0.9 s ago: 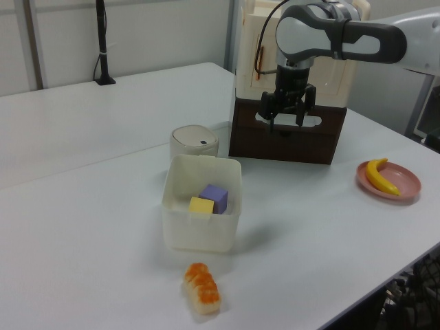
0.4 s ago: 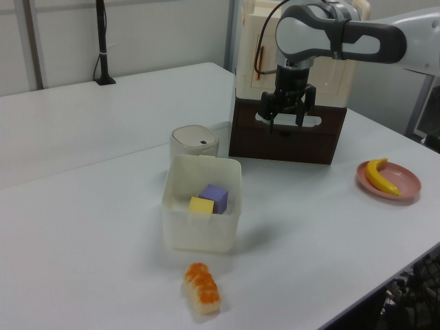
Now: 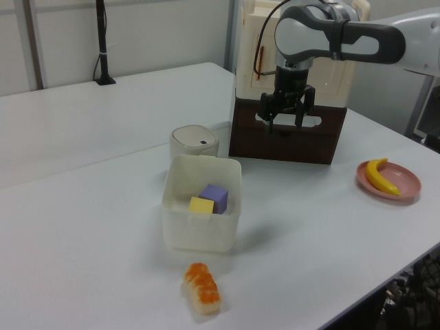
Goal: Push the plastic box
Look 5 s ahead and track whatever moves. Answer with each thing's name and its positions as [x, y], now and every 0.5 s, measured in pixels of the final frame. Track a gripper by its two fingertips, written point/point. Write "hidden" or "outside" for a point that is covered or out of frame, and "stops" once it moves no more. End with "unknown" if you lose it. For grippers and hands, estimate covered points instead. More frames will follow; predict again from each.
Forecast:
translucent white plastic box: [202, 203] [202, 203] [202, 203] [202, 203] [202, 203] [202, 203] [199, 203] [181, 201] [167, 200] stops
purple cube: [214, 199] [214, 199] [214, 199] [214, 199] [214, 199] [214, 199] [211, 199] [195, 198] [182, 197] stops
yellow cube: [201, 211] [201, 211] [201, 211] [201, 211] [201, 211] [201, 211] [198, 211] [181, 209] [168, 208] stops
gripper: [298, 127]/[270, 133] [295, 128]/[271, 136] [301, 127]/[299, 140] [290, 148]/[292, 163] [275, 174]/[277, 191] [258, 191]/[259, 211] [244, 187]/[244, 208] [223, 187]/[221, 209] [217, 185]/[215, 208] [248, 173]/[245, 191] [270, 156]/[251, 171]

